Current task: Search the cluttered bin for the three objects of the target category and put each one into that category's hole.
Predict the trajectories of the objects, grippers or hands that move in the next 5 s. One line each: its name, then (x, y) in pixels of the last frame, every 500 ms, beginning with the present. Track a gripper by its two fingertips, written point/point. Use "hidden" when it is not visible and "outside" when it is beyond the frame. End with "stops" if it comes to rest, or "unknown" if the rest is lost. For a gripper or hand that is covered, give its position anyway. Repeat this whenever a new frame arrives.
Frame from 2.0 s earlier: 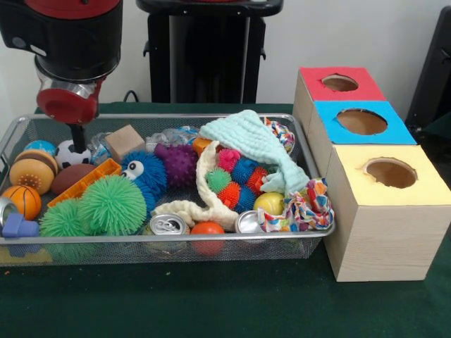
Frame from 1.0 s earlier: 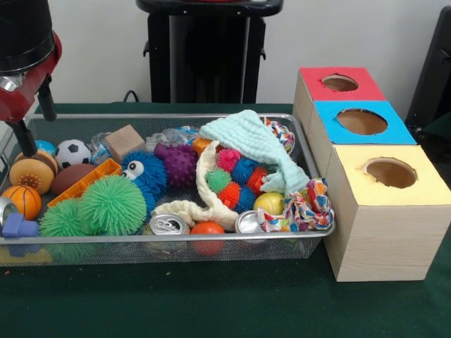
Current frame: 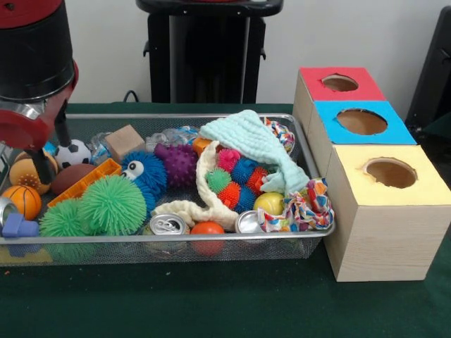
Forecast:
gripper: (60, 147)/(48, 174) (76, 174)/(66, 202) (95, 177)/(86, 206) (98, 175)/(90, 205) (81, 178)/(71, 208) (76, 179)/(66, 209) (67, 179)/(57, 208) (47, 182)/(40, 211) (51, 198)/(47, 227) (60, 213)/(56, 241) (61, 219)/(57, 248)

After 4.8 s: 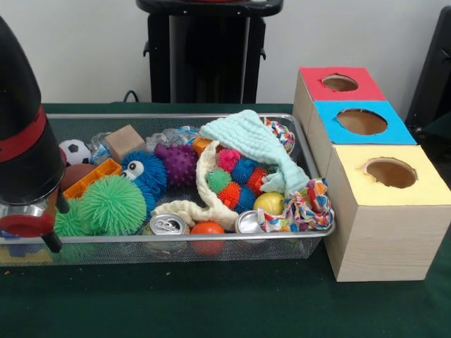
blue plastic block: (21, 234) (21, 234) (21, 234) (21, 234) (21, 234) (21, 234) (21, 234) (21, 234) (22, 234) (25, 233) (31, 230)
gripper: (64, 219)/(60, 247) (55, 219)/(50, 248) (40, 215)/(35, 244) (28, 204)/(23, 233) (18, 186)/(13, 213) (12, 193)/(6, 219) (8, 208)/(1, 233) outside outside (8, 226)/(4, 248) (27, 217)/(26, 239)

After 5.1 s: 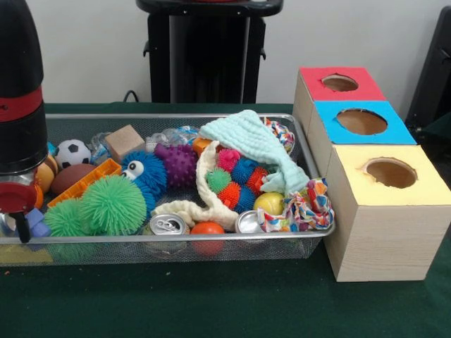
silver drink can: (5, 218) (5, 213) (5, 211) (5, 211) (5, 211) (5, 211) (5, 211) (6, 207) stops
blue plastic block: (32, 230) (19, 234) (20, 234) (20, 234) (20, 234) (20, 234) (20, 234) (17, 233) (20, 232) (23, 233) (23, 234)
yellow plastic block: (23, 255) (23, 255) (23, 255) (23, 255) (23, 255) (23, 255) (23, 255) (25, 231) (24, 222) stops
gripper: (29, 216)/(28, 239) (40, 206)/(41, 228) (41, 205)/(42, 227) (42, 206)/(42, 228) (29, 212)/(27, 234) (24, 216)/(20, 239) (22, 217)/(18, 241) (18, 222)/(15, 237) (1, 229)/(1, 229) (2, 230)/(2, 230) (20, 221)/(20, 221)

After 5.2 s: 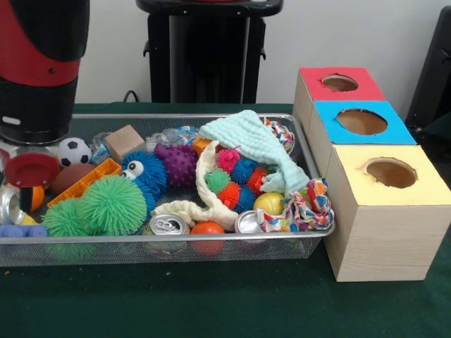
blue plastic block: (23, 234) (23, 234) (23, 234) (23, 234) (23, 234) (23, 234) (22, 237) (19, 242) (17, 243) (12, 243) (10, 242)
yellow plastic block: (25, 224) (25, 224) (25, 224) (25, 224) (25, 224) (25, 224) (25, 225) (26, 227) (26, 230) (28, 238) (29, 239)
gripper: (29, 202)/(29, 202) (12, 188)/(12, 188) outside (4, 206)/(4, 206) (36, 216)/(36, 216) (25, 215)/(25, 215) (22, 222)/(22, 222) (27, 224)/(27, 224) (31, 224)/(31, 226) (30, 215)/(30, 234) (42, 205)/(44, 225)

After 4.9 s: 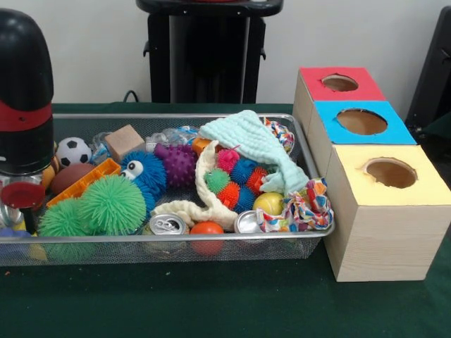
gripper: (33, 212)/(33, 232) (72, 185)/(77, 207) (96, 165)/(103, 187) (88, 154)/(95, 177) (88, 150)/(95, 173) (93, 148)/(101, 171) (120, 146)/(131, 169) (132, 163)/(144, 188) (132, 180)/(144, 206) (194, 165)/(206, 190) (236, 128)/(246, 153)

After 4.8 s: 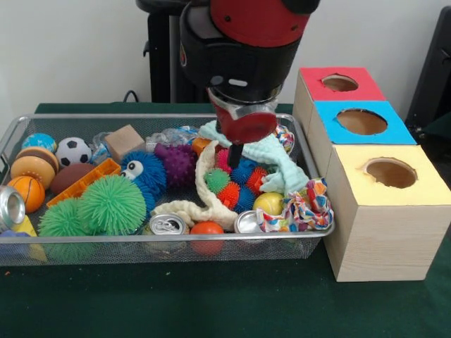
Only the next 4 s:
gripper: (221, 142)/(231, 167) (251, 105)/(260, 130) (303, 77)/(313, 99) (318, 91)/(329, 110) (318, 90)/(328, 109) (323, 94)/(333, 113) (295, 95)/(302, 113) (269, 97)/(274, 115) (276, 117)/(281, 135)

